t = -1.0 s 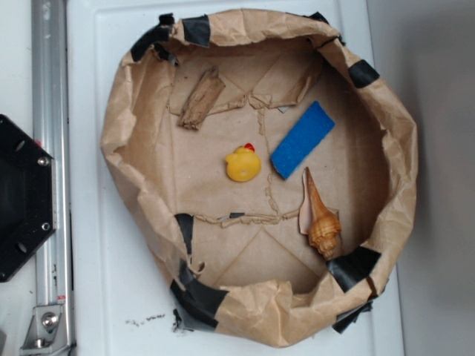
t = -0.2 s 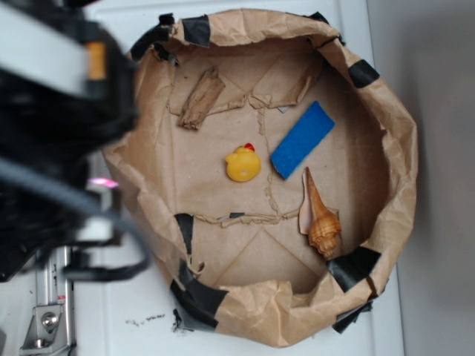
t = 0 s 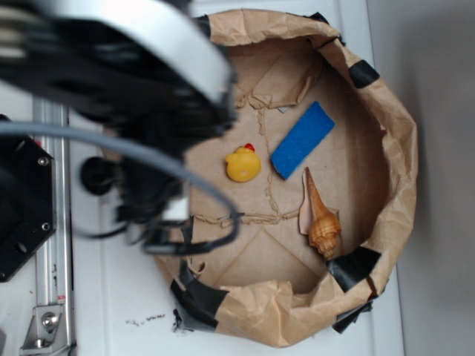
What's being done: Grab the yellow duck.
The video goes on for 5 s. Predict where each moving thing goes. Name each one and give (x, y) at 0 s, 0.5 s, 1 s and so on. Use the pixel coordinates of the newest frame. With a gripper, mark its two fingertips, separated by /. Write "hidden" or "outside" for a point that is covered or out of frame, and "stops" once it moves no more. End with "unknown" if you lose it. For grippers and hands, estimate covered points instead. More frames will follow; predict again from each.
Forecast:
yellow rubber duck: (243, 163) hidden hidden hidden (243, 163) (243, 163) (246, 164) (250, 178) (257, 200) (256, 202) (255, 203)
black robot gripper: (173, 197)/(182, 126) (229, 175)/(238, 120) (240, 171)/(249, 119) (238, 166)/(250, 113) (236, 162)/(250, 108) (238, 157)/(253, 109) (242, 155)/(256, 112) (247, 171)/(262, 127) (252, 197)/(272, 152) (245, 203)/(268, 157) (246, 233)/(271, 182)

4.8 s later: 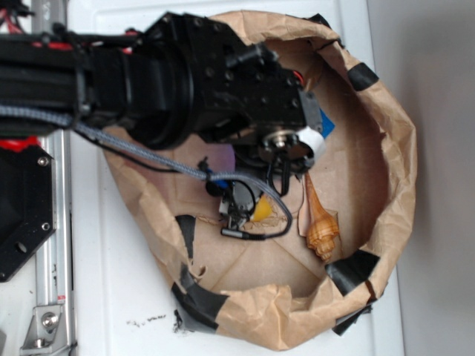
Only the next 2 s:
yellow rubber duck: (255, 203) hidden (266, 243) (261, 235) (255, 228)
black robot gripper: (238, 212)/(267, 165) (257, 264)/(278, 208) (263, 270)/(279, 220) (257, 258)/(269, 217) (239, 235)/(249, 201)

